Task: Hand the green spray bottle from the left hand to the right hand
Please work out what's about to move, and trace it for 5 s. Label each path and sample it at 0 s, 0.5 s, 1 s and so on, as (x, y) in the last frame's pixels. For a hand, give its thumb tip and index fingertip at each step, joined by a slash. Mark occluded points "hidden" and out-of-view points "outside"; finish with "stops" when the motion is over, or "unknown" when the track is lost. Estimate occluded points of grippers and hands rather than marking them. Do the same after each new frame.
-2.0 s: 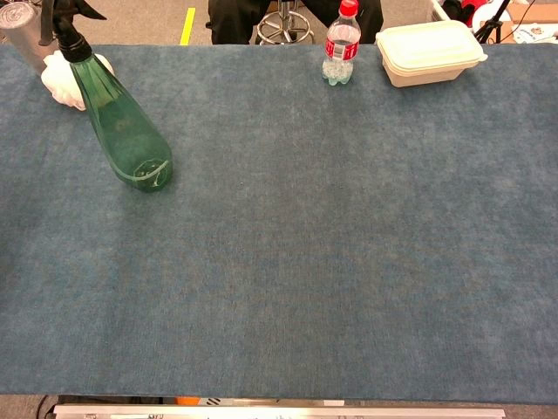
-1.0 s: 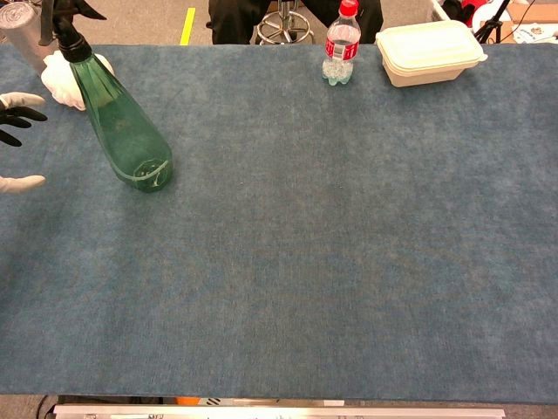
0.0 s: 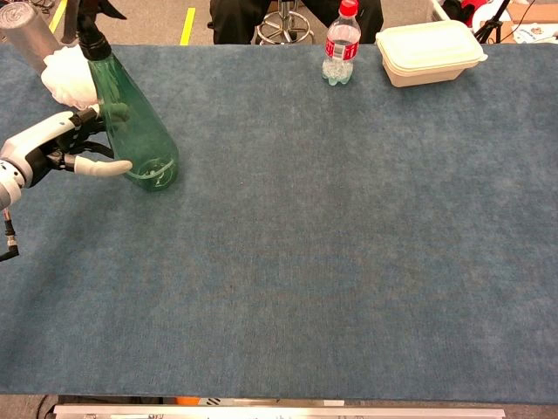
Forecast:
green spray bottle: (126, 107) (126, 106) (132, 108) (140, 107) (145, 105) (141, 103) (133, 100) (133, 96) (150, 89) (159, 87) (167, 87)
left robot hand: (132, 165)/(127, 110) (140, 162)/(132, 108) (151, 166)/(143, 110) (161, 166)/(153, 110) (165, 163)/(164, 120) (159, 162)/(163, 118) (147, 162)/(155, 114) (145, 157)/(144, 106) (161, 149)/(155, 100) (171, 145)/(161, 97) (178, 145)/(166, 98)
right robot hand: outside outside outside outside outside outside outside (475, 76)/(463, 21) (394, 70)/(383, 19) (327, 72)/(330, 13) (264, 56)/(276, 4)

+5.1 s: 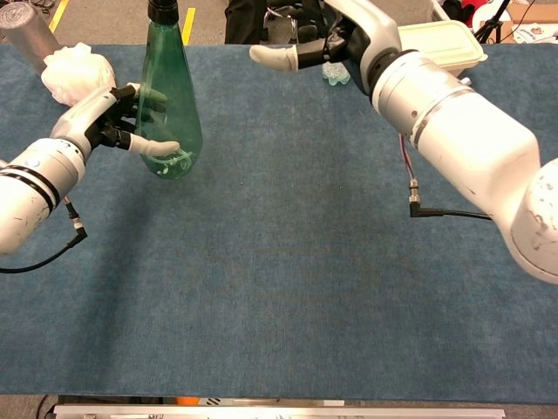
green spray bottle: (168, 87) (182, 91) (212, 95) (222, 91) (222, 90) (223, 89) (226, 89) (227, 88) (228, 86) (231, 83) (237, 77)
left robot hand: (179, 146)/(167, 99) (192, 151)/(180, 103) (220, 156)/(207, 107) (231, 149)/(215, 102) (232, 148)/(215, 102) (233, 147)/(216, 102) (236, 147)/(219, 101) (237, 145)/(220, 98) (237, 143)/(217, 90) (237, 141)/(213, 81) (235, 139)/(206, 76)
right robot hand: (251, 51)/(265, 2) (247, 54)/(264, 2) (247, 47)/(260, 0) (228, 49)/(242, 2) (220, 33)/(234, 0) (220, 21)/(226, 2) (219, 15)/(220, 2) (218, 11)/(219, 1) (223, 6)/(225, 0) (230, 1)/(233, 0) (238, 0)/(242, 0)

